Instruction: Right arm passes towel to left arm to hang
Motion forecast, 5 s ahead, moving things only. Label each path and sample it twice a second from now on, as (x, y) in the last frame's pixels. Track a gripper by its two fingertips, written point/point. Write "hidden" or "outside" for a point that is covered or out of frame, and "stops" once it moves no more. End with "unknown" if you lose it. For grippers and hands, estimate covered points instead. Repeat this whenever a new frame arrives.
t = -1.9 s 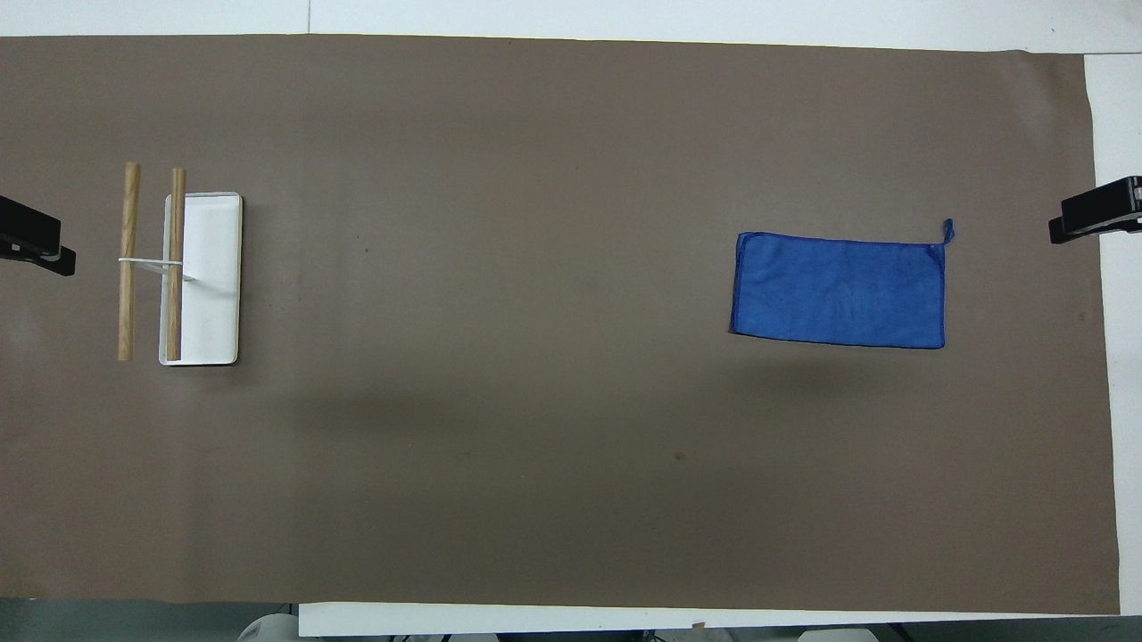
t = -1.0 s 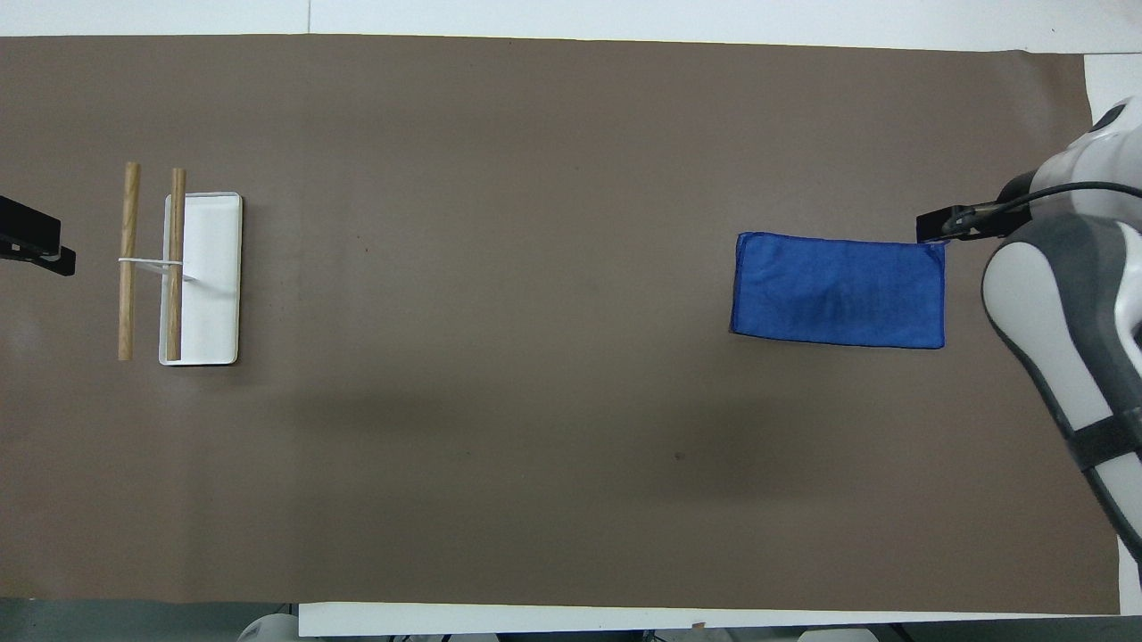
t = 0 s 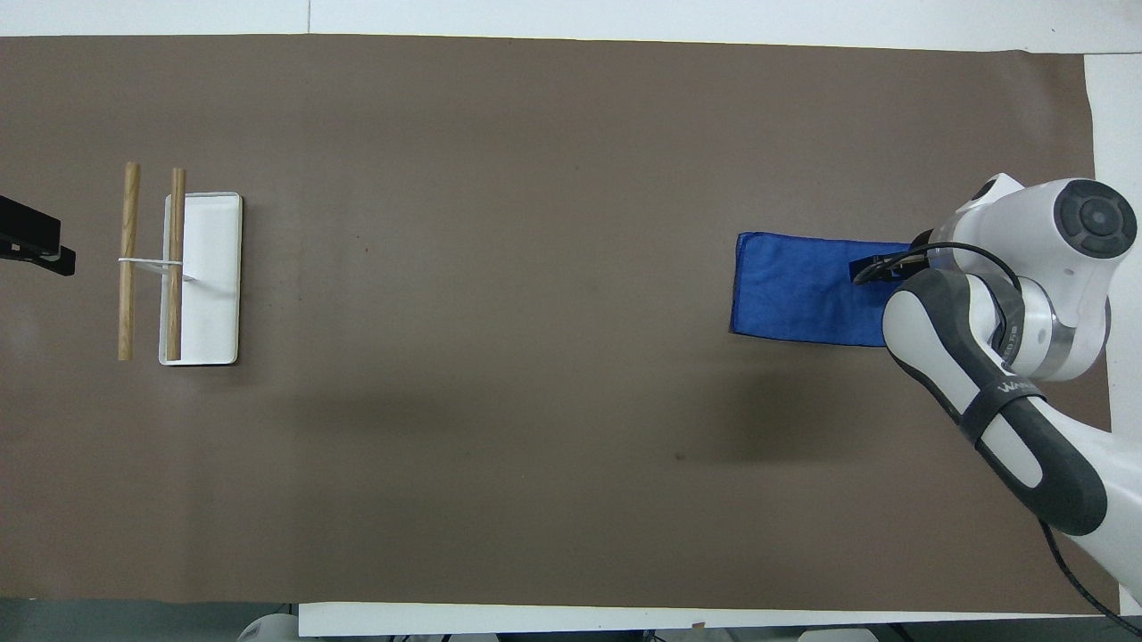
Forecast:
blue towel: (839, 291) (839, 291) (840, 289) (819, 294) (730, 305) (559, 306) (423, 303) (373, 318) stops
robot's left gripper: (59, 260)/outside (59, 260)/outside (59, 260)/outside (59, 260)/outside (56, 261)/outside (137, 260)/(53, 313) (252, 242)/(231, 331) (321, 267)/(325, 354) (349, 274)/(357, 325) (344, 292)/(344, 294) (337, 288)/(337, 290)
robot's right gripper: (916, 269)/(855, 274) (901, 277)/(845, 283) (880, 278)/(863, 280) (866, 288)/(861, 288) (762, 290)/(757, 288) (582, 282)/(578, 277) (448, 271)/(446, 264) (405, 288)/(403, 281) (396, 293)/(394, 286) (395, 293)/(394, 286) (405, 316)/(390, 262)

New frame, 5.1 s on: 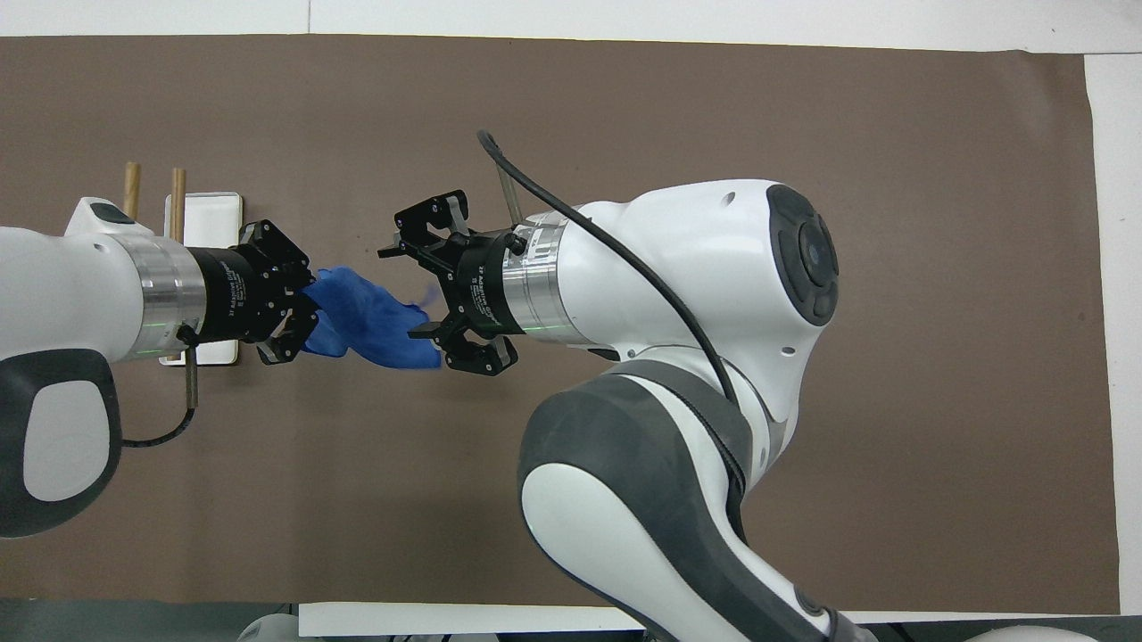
blue towel: (369, 321) (267, 282) (190, 256) (166, 230) (128, 221) (117, 228) (128, 240) (146, 249) (172, 253) stops
robot's left gripper: (325, 282)/(325, 284) (200, 243)/(200, 244) (131, 220)/(130, 221) (108, 179)/(109, 181) (42, 172)/(42, 174) (13, 171)/(13, 172) (34, 189)/(34, 191) (63, 229)/(64, 233) (23, 218)/(27, 265) outside (50, 272)/outside
robot's right gripper: (422, 324)/(394, 256) (629, 294)/(555, 256) (904, 239)/(823, 235) (1123, 231)/(1027, 237) (1113, 239)/(1016, 246) (1112, 245)/(1016, 253) stops

